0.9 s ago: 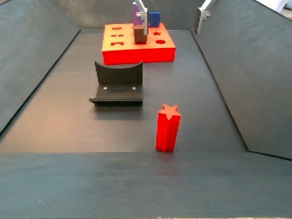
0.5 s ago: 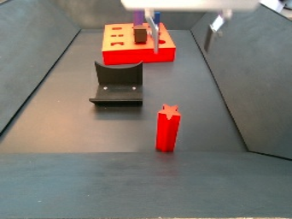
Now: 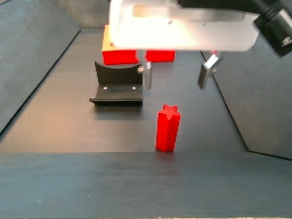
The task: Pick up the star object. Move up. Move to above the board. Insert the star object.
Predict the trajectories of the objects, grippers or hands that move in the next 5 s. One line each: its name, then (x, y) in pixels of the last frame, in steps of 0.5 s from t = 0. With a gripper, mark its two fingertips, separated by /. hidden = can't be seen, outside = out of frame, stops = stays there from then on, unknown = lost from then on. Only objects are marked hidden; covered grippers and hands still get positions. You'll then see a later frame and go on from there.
red star peg: (168, 128) (168, 128) (170, 127) (172, 126) (171, 121) (172, 106) (167, 89) (160, 61) (155, 31) (155, 7) (160, 1)
gripper: (152, 86)/(198, 86) (148, 119)/(194, 116) (164, 126)/(185, 124) (163, 123)/(183, 122) (160, 122)/(181, 120) (161, 100)/(184, 99) (152, 85)/(180, 84) (143, 56)/(177, 55) (133, 3)/(177, 3) outside outside

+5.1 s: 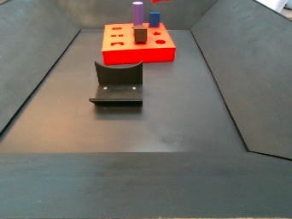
red star peg: (161, 0) hidden hidden hidden hidden hidden hidden (161, 12) (160, 18) (158, 19) (156, 20)
gripper: outside outside outside outside outside outside outside (155, 3)/(167, 4) (155, 12)/(166, 13) (154, 12)/(164, 13) (150, 14)/(161, 15)

